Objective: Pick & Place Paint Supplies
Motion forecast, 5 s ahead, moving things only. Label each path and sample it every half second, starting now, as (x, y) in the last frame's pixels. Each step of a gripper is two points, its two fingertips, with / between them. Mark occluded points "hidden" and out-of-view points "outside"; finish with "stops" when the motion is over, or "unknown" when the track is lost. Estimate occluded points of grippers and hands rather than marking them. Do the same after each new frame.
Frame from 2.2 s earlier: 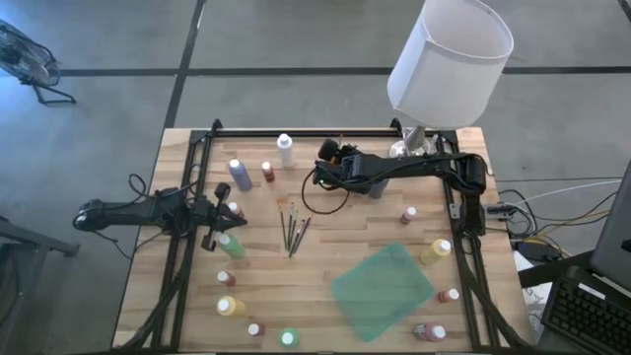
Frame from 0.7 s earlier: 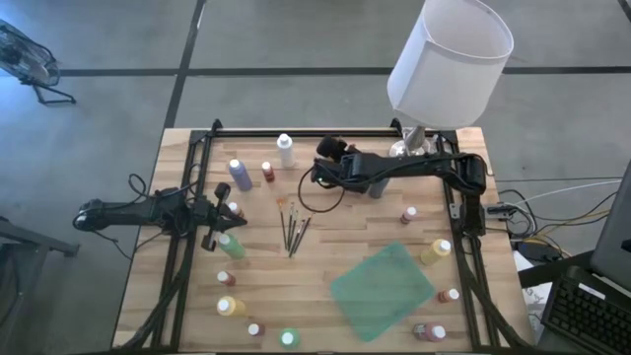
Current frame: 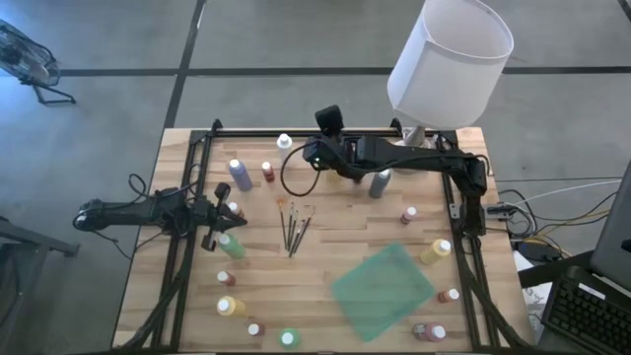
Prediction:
robot's right gripper: (331, 125)/(329, 121) (327, 154)/(327, 153) (340, 176)/(340, 176) (356, 181)/(356, 180) (381, 181)/(381, 181) (409, 186)/(409, 186) (430, 188)/(430, 188) (445, 201)/(445, 201) (453, 200)/(453, 200) stops

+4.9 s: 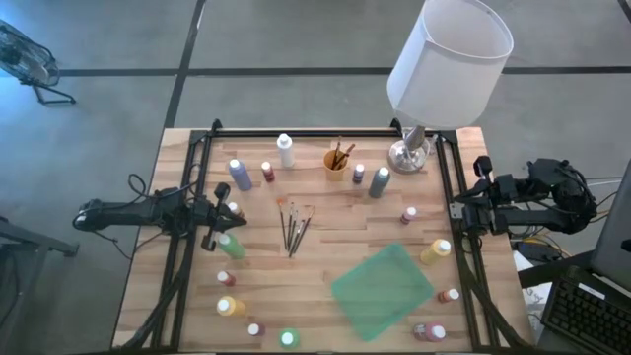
robot's left gripper: (249, 224)/(248, 225) (240, 215)/(239, 216) (236, 199)/(236, 203) (281, 182)/(282, 196) (300, 174)/(303, 187) (305, 178)/(310, 189) (315, 180)/(321, 191) (317, 183)/(323, 192) (315, 190)/(321, 199) (314, 194)/(320, 203) (311, 197)/(317, 205)

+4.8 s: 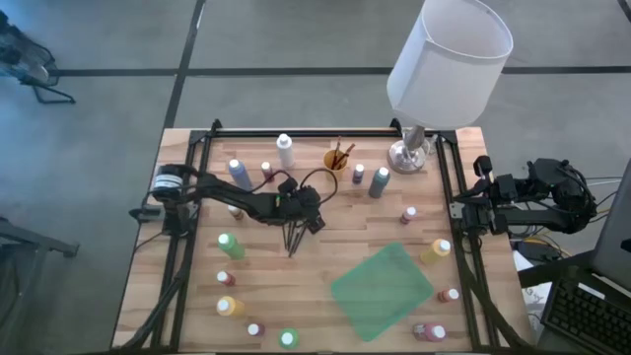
robot's left gripper: (313, 196)/(319, 205) (311, 198)/(317, 206) (310, 199)/(316, 208) (311, 200)/(317, 208) (313, 203)/(315, 206) (315, 204)/(316, 205) (326, 211)/(326, 211) (325, 212)/(325, 212) (322, 209)/(323, 211) (321, 205)/(325, 212) (313, 193)/(319, 202)

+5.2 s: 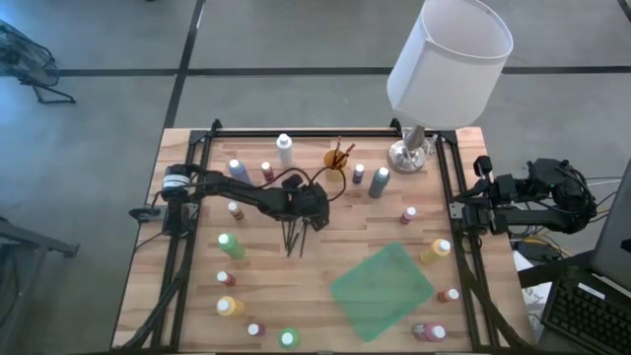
fan paintbrush: (305, 233) (305, 233) (305, 233) (305, 233) (300, 232) (296, 231) (297, 231) (312, 235) (315, 241) (318, 241) (330, 227)
thin black paintbrush: (290, 226) (290, 226) (289, 226) (289, 226) (283, 227) (278, 227) stops
dark-tipped flat paintbrush: (297, 237) (297, 237) (297, 237) (297, 237) (292, 236) (287, 236) stops
robot's left gripper: (313, 193)/(320, 202) (304, 193)/(314, 204) (302, 196)/(311, 206) (300, 199)/(310, 209) (304, 202)/(310, 208) (307, 206)/(309, 208) (310, 206)/(310, 206) (338, 220)/(338, 220) (339, 237)/(339, 237) (336, 237)/(336, 237) (345, 222)/(345, 222)

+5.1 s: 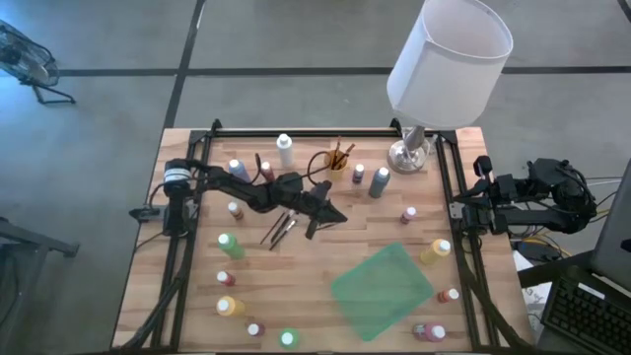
fan paintbrush: (332, 224) (341, 206) (347, 175) (348, 149) (344, 139) (343, 141) (341, 147) (340, 152) (342, 156) stops
robot's left gripper: (347, 218)/(347, 218) (357, 196)/(357, 196) (365, 162)/(365, 162) (356, 127)/(356, 127) (352, 121)/(352, 121) (350, 121)/(350, 121) (348, 130)/(348, 130) (346, 138)/(346, 138) (348, 143)/(348, 143) (348, 144)/(349, 146) (353, 141)/(354, 145)

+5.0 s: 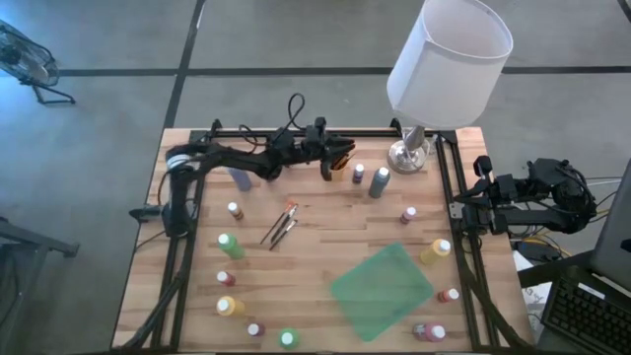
robot's left gripper: (353, 141)/(354, 145) (344, 142)/(345, 147) (311, 142)/(316, 152) (295, 156)/(301, 168) (300, 185)/(304, 196) (303, 200)/(308, 209) (298, 214)/(304, 223) (298, 218)/(304, 227) (296, 215)/(301, 224) stops

